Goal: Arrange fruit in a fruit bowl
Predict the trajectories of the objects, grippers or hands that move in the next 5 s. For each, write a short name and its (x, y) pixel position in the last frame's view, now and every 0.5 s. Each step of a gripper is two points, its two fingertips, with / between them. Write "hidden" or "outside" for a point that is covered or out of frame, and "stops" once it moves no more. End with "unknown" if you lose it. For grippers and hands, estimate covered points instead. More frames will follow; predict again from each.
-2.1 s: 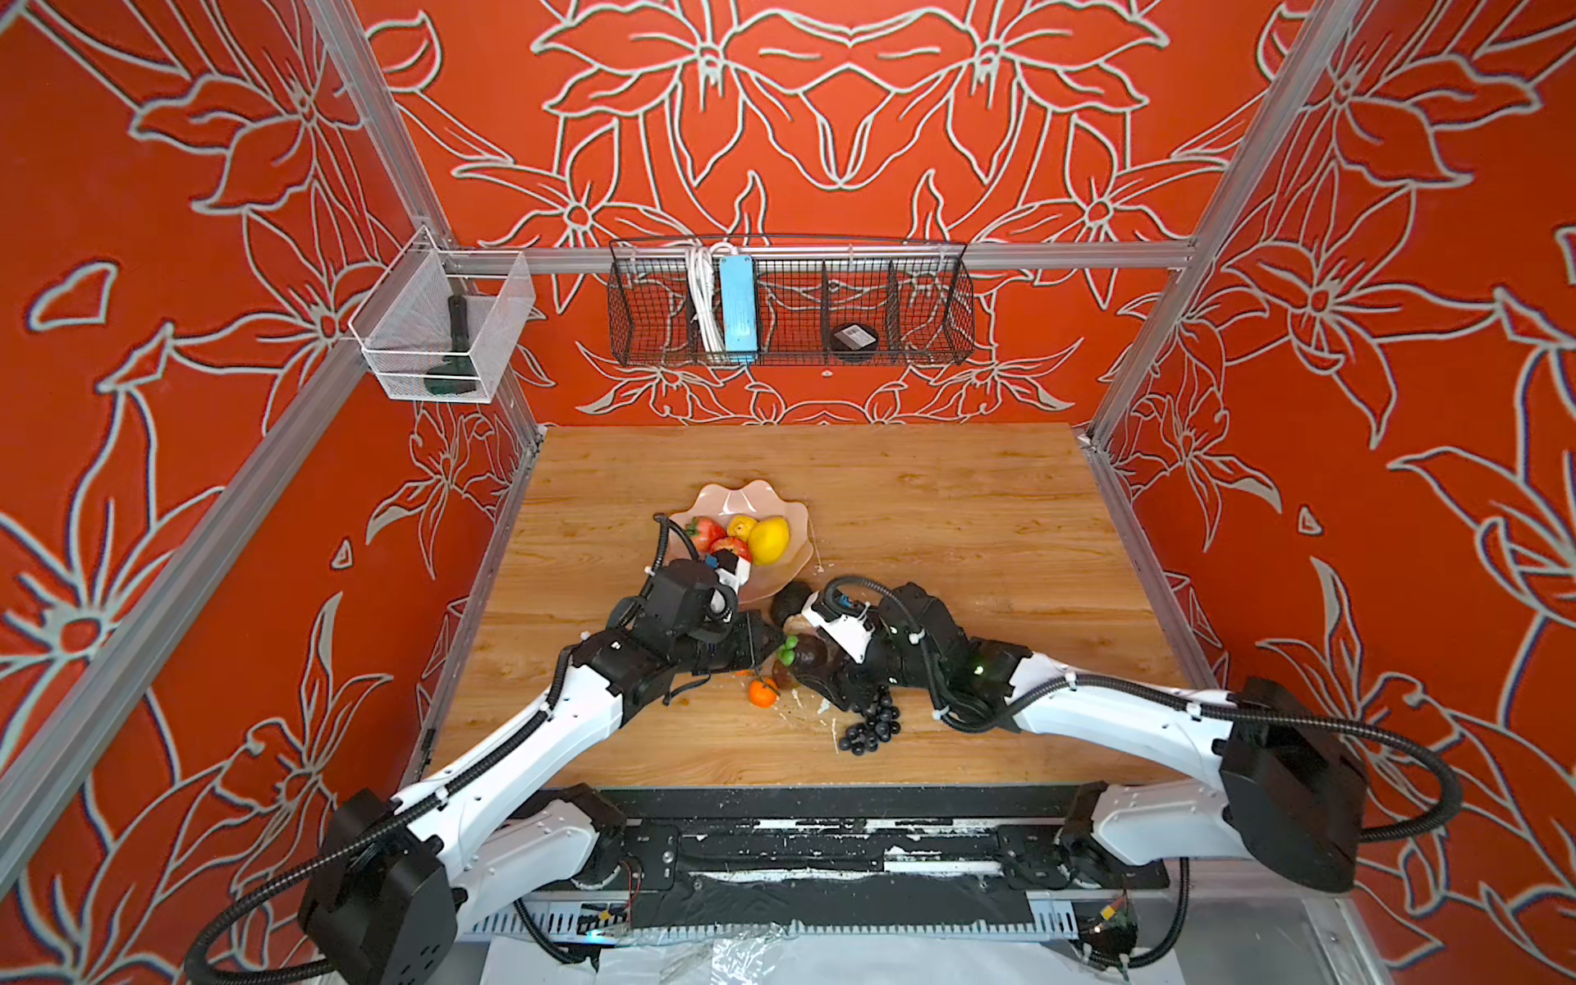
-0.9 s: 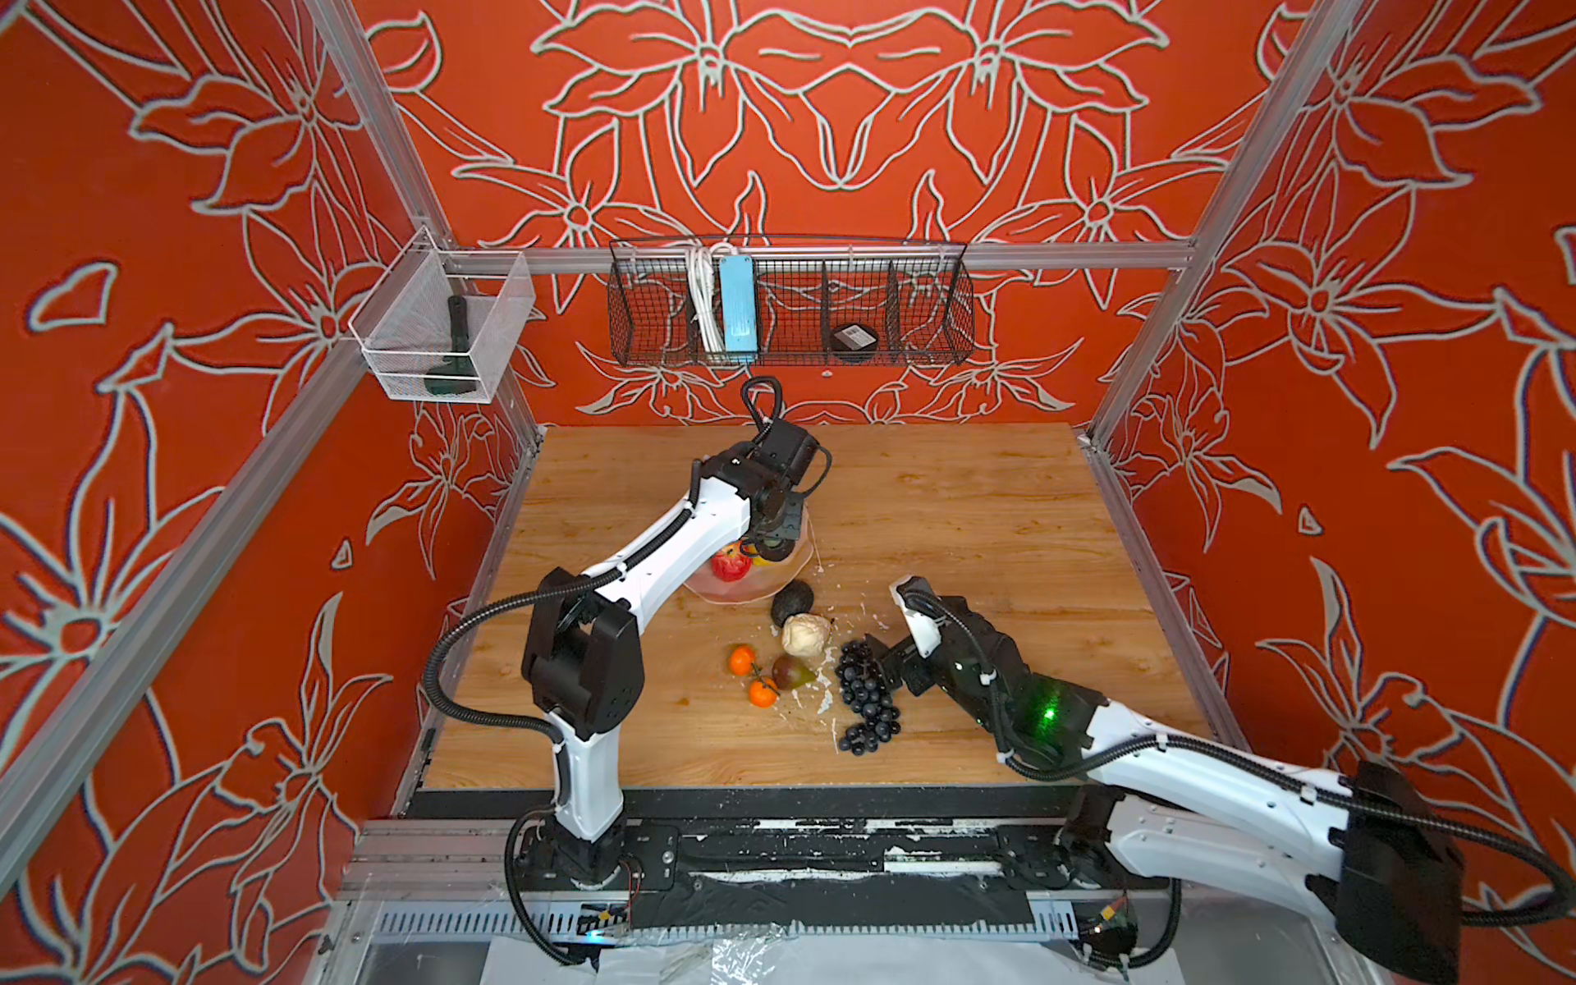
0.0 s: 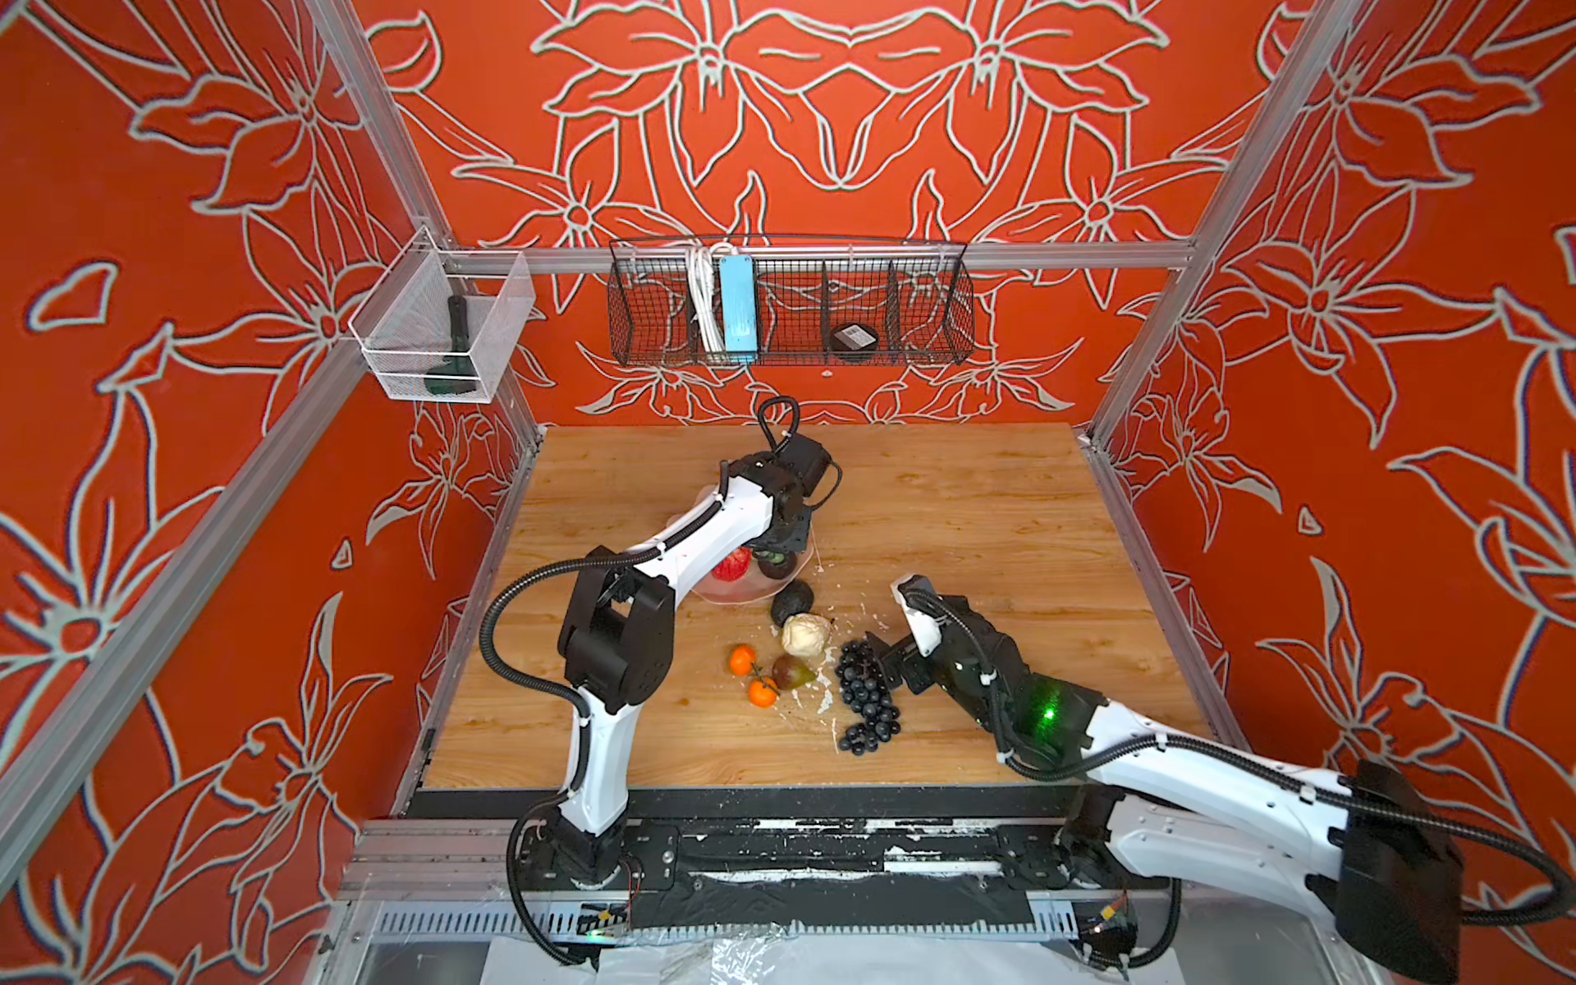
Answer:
left gripper: (781, 557)/(771, 552) (783, 557)/(768, 552) (788, 551)/(765, 545) (786, 554)/(759, 546) (739, 574)/(723, 558) (703, 596)/(693, 571) (698, 606)/(686, 579) (699, 606)/(687, 579) (699, 606)/(687, 579) (702, 603)/(690, 576) (714, 587)/(705, 562)
right gripper: (884, 677)/(864, 640) (884, 677)/(864, 640) (882, 677)/(863, 640) (882, 679)/(862, 642) (837, 650)/(823, 618) (778, 617)/(769, 586) (745, 599)/(741, 567) (738, 592)/(742, 561) (737, 587)/(743, 560) (739, 582)/(746, 557) (753, 575)/(757, 544)

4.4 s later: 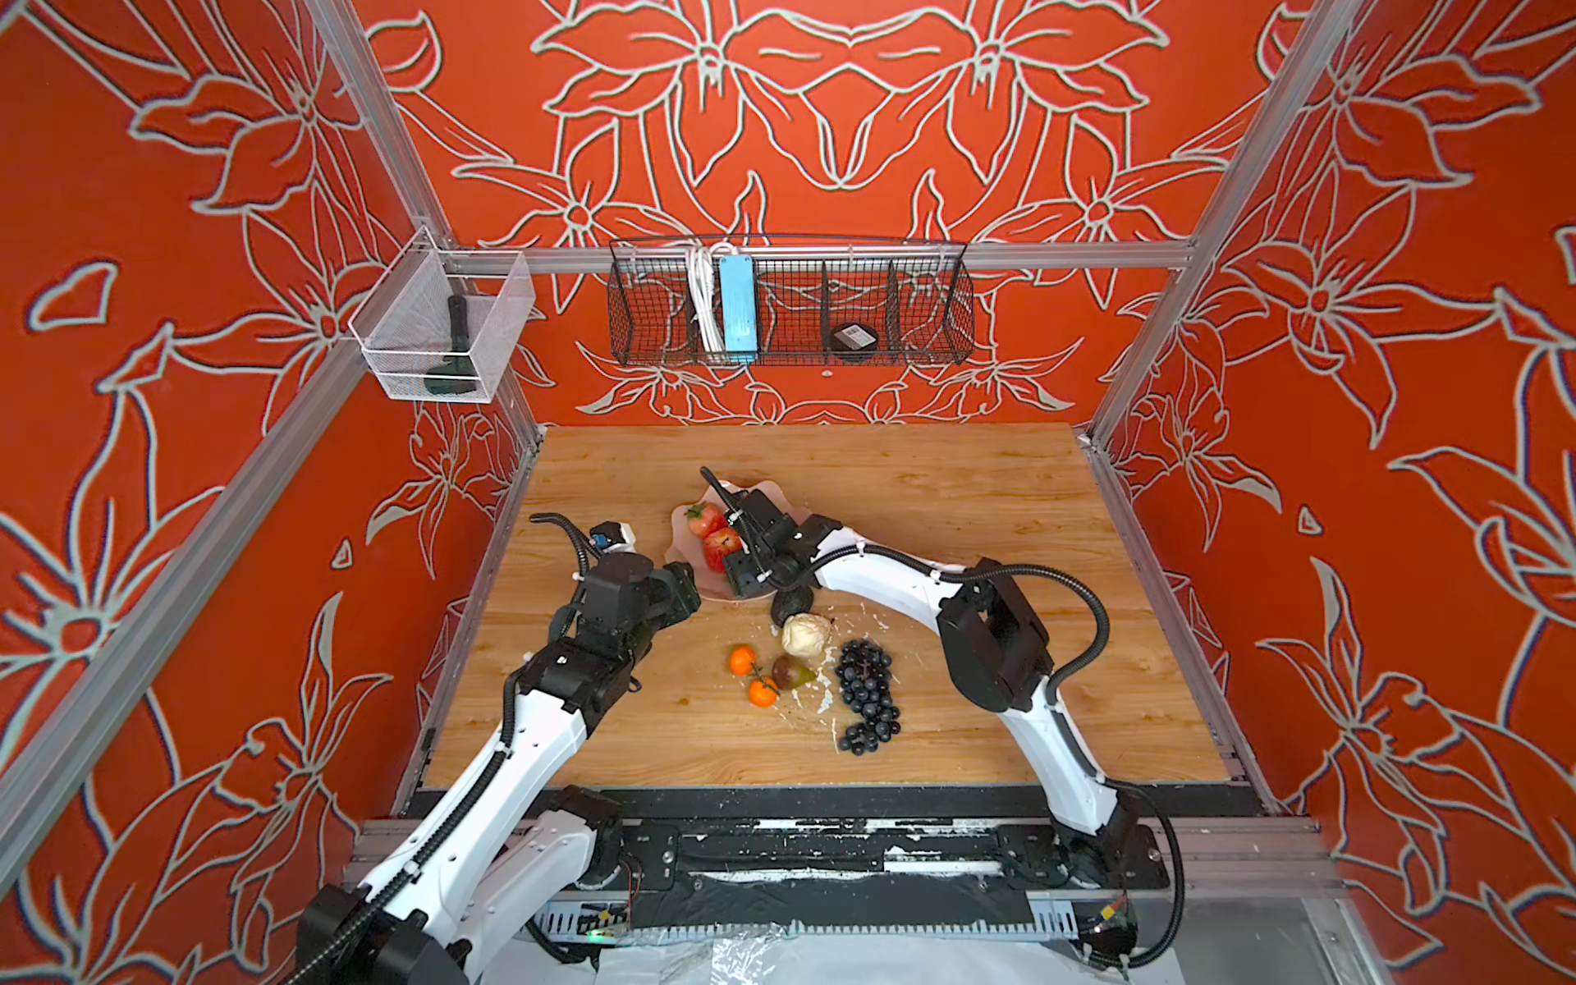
dark mangosteen with green cap: hidden hidden (771, 552) (761, 552) (761, 554) (761, 554) (757, 554) (749, 559) (739, 571) stops
left gripper: (699, 606)/(687, 579) (712, 590)/(702, 565) (724, 574)/(717, 552) (736, 569)/(729, 547) (736, 566)/(731, 549) (736, 559)/(734, 552) (743, 556)/(738, 549) (747, 558)/(739, 552) (744, 569)/(734, 564) (749, 571)/(736, 566) (759, 578)/(731, 570)
right gripper: (736, 584)/(744, 559) (750, 576)/(755, 547) (763, 569)/(766, 534) (751, 569)/(756, 534) (751, 569)/(756, 534) (751, 569)/(756, 534) (775, 566)/(777, 534) (812, 579)/(810, 549) (859, 616)/(852, 586) stops

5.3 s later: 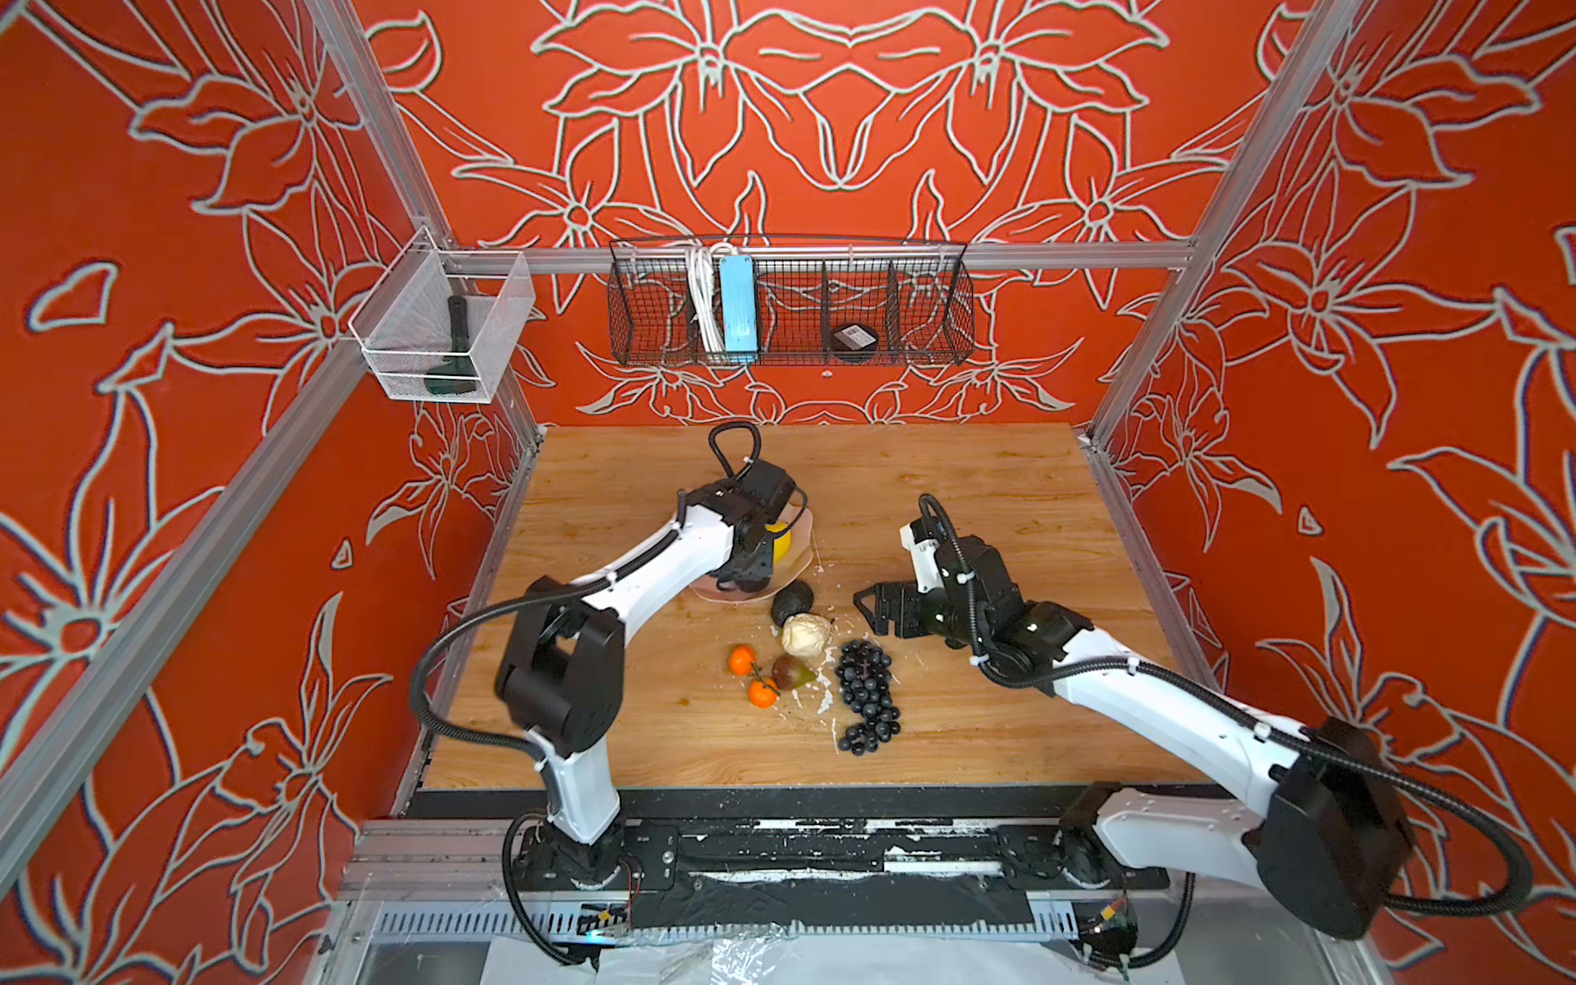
cream-white pear: (805, 635) (805, 635) hidden hidden hidden hidden hidden hidden hidden hidden (851, 589)
left gripper: (756, 584)/(726, 576) (724, 643)/(714, 616) (716, 661)/(710, 628) (714, 665)/(712, 630) (716, 665)/(714, 628) (719, 662)/(714, 628) (719, 662)/(714, 628) (719, 662)/(714, 628) (719, 662)/(714, 628) (721, 662)/(717, 628) (771, 617)/(766, 586)
right gripper: (864, 623)/(855, 593) (810, 662)/(800, 633) (790, 656)/(786, 621) (795, 655)/(801, 620) (823, 646)/(826, 614) (803, 640)/(810, 611) (832, 635)/(837, 606) (842, 628)/(845, 601) (847, 630)/(850, 603) (855, 630)/(857, 603) (838, 614)/(861, 588)

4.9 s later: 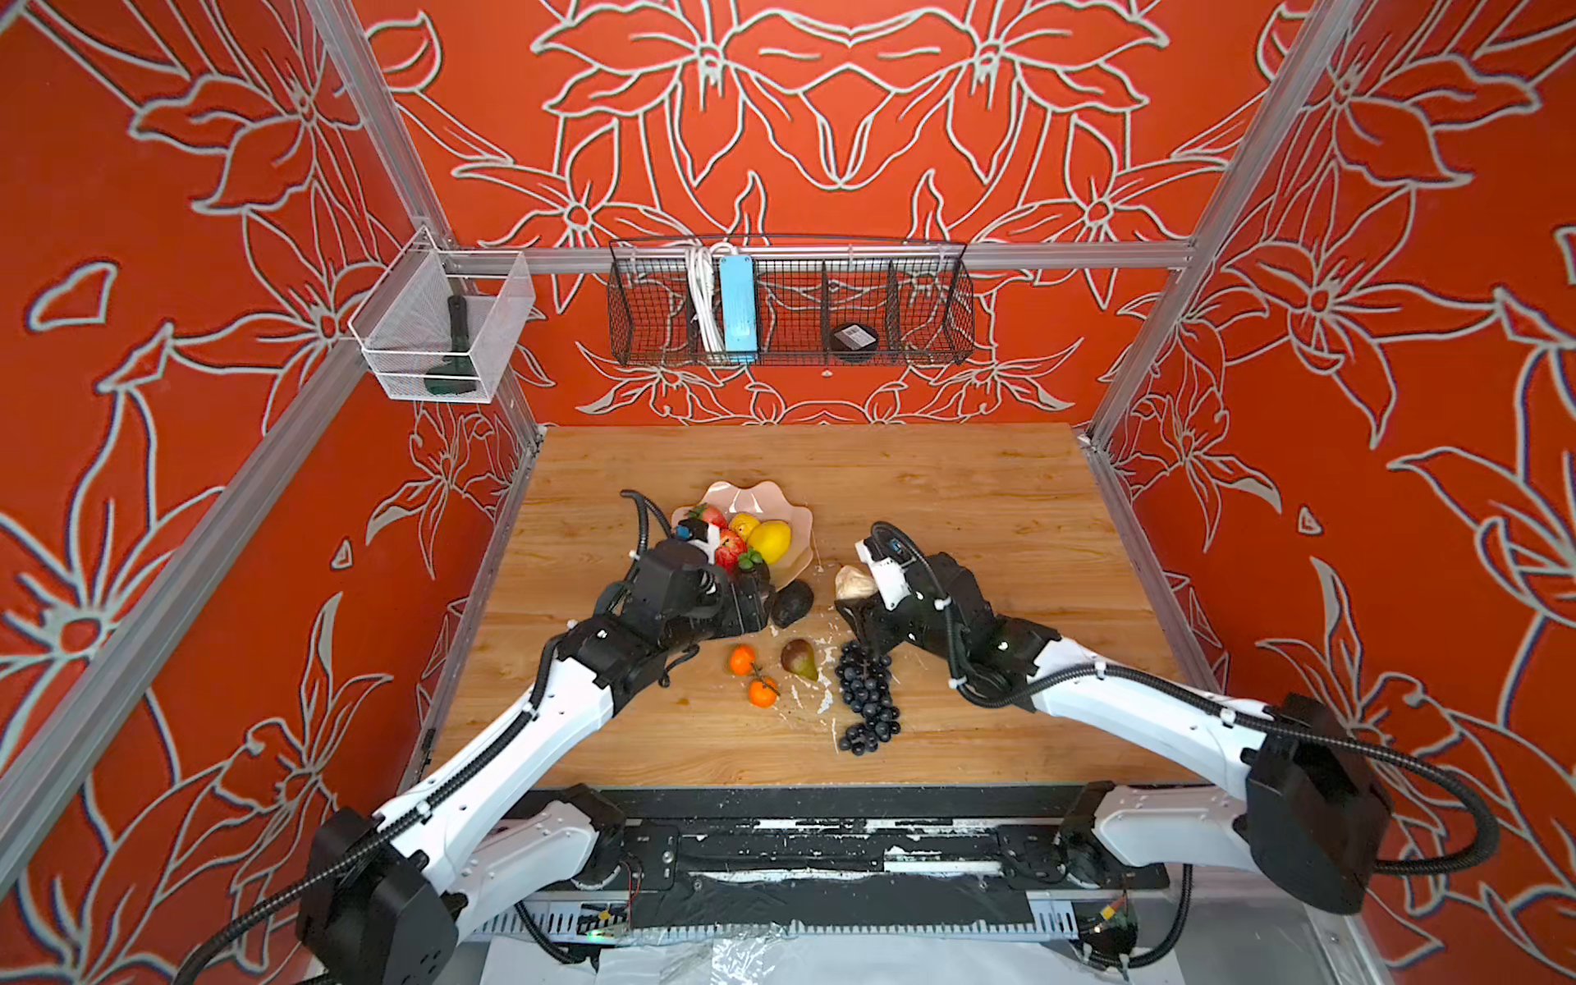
cream-white pear: (855, 586) (827, 608) (811, 624) (806, 628) (799, 623) (772, 561) (721, 532) (693, 552) stops
left gripper: (768, 618)/(763, 586) (785, 613)/(784, 586) (786, 612)/(786, 588) (781, 612)/(781, 597) (776, 602)/(776, 593) (758, 547)/(754, 539) (716, 522)/(706, 516) (684, 539)/(676, 532) (673, 546)/(689, 528) stops
right gripper: (842, 611)/(864, 586) (813, 633)/(838, 603) (795, 648)/(822, 615) (789, 654)/(818, 616) (790, 657)/(816, 611) (843, 664)/(838, 616) (874, 667)/(852, 618) (874, 667)/(852, 618) (874, 667)/(852, 618) (874, 667)/(852, 618) (866, 655)/(841, 610)

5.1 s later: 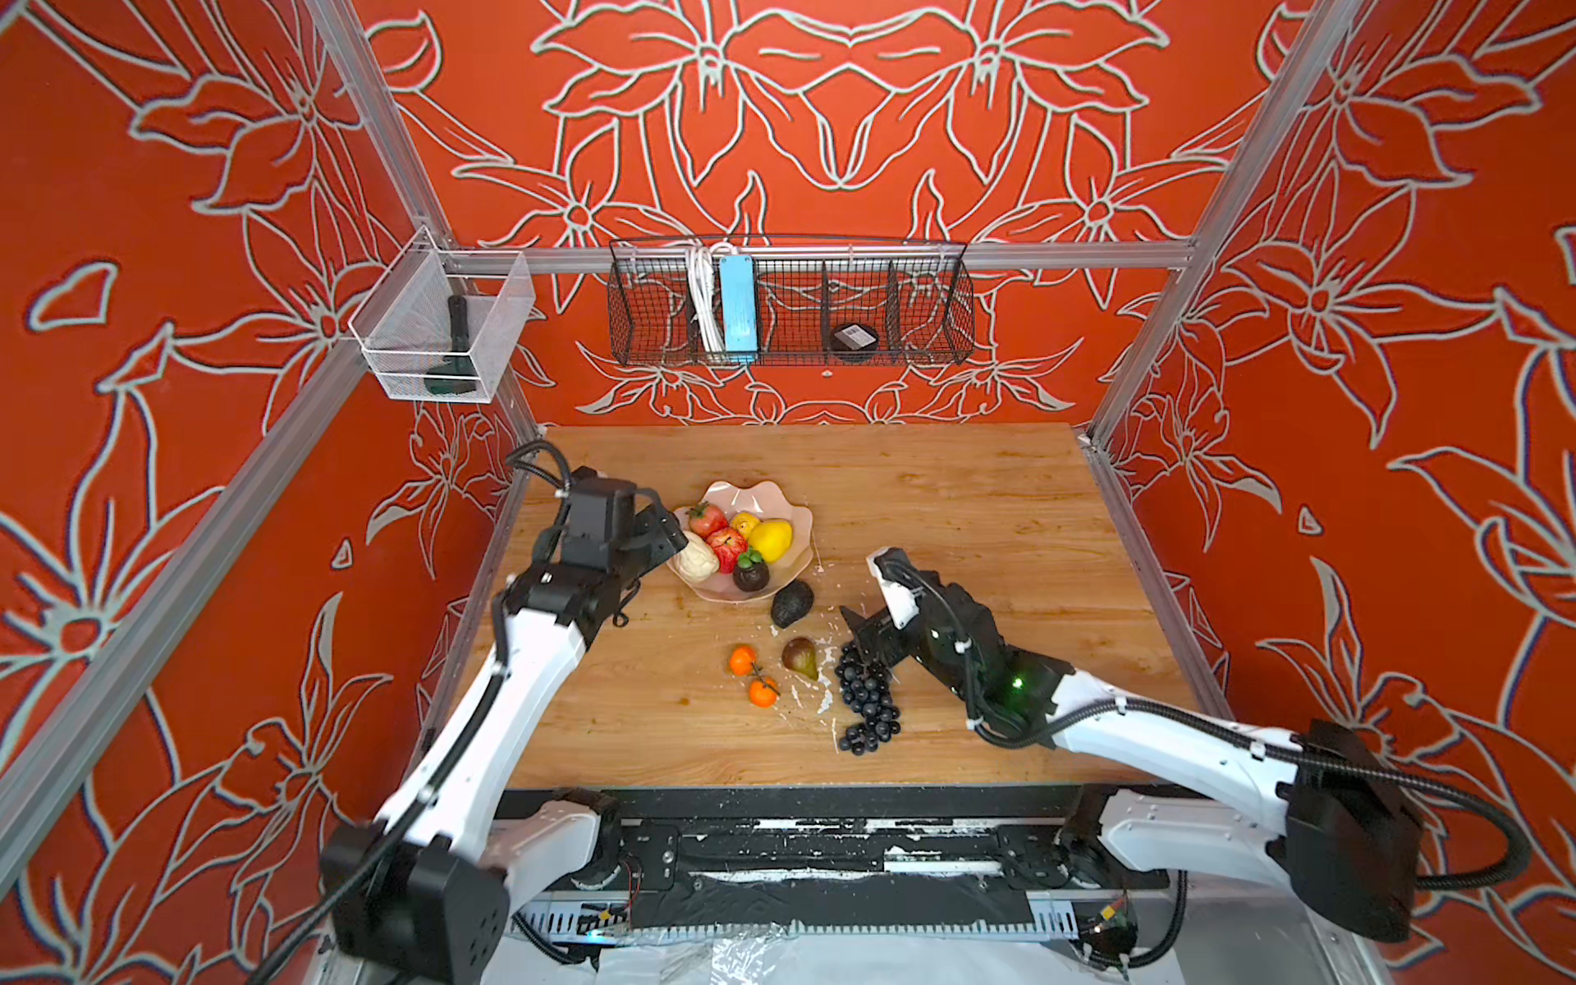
left gripper: (672, 552)/(682, 525) (692, 638)/(682, 603) stops
right gripper: (864, 653)/(840, 608) (823, 660)/(805, 630) (793, 638)/(776, 608) (803, 633)/(788, 603) (813, 628)/(800, 598) (810, 623)/(798, 593) (813, 628)/(800, 593) (819, 623)/(803, 586) stops

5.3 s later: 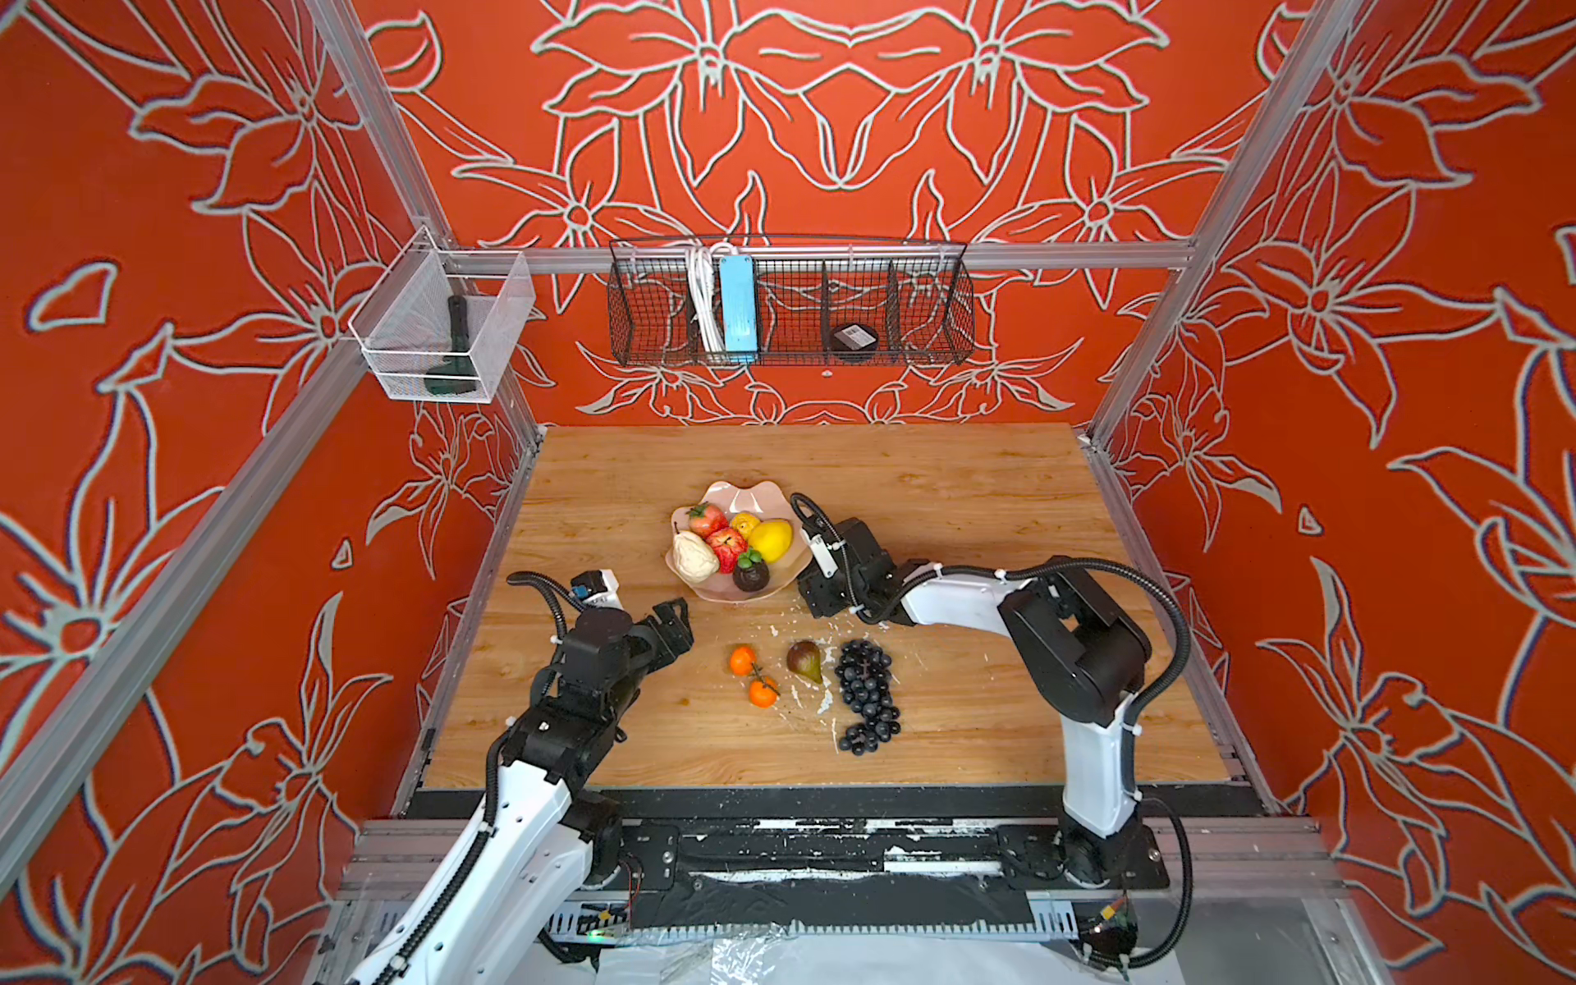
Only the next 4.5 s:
left gripper: (692, 643)/(685, 603) (692, 643)/(685, 603) (692, 643)/(685, 603) (693, 643)/(685, 603) (694, 643)/(685, 603) (694, 643)/(685, 603) (694, 643)/(685, 603) (694, 643)/(685, 603) (698, 642)/(692, 603) (719, 638)/(724, 598)
right gripper: (815, 611)/(800, 576) (825, 611)/(810, 574) (853, 578)/(834, 541) (829, 574)/(811, 539) (797, 574)/(780, 541) (793, 576)/(778, 544) (790, 577)/(776, 544) (788, 581)/(776, 544) (812, 588)/(797, 554) (872, 650)/(852, 618)

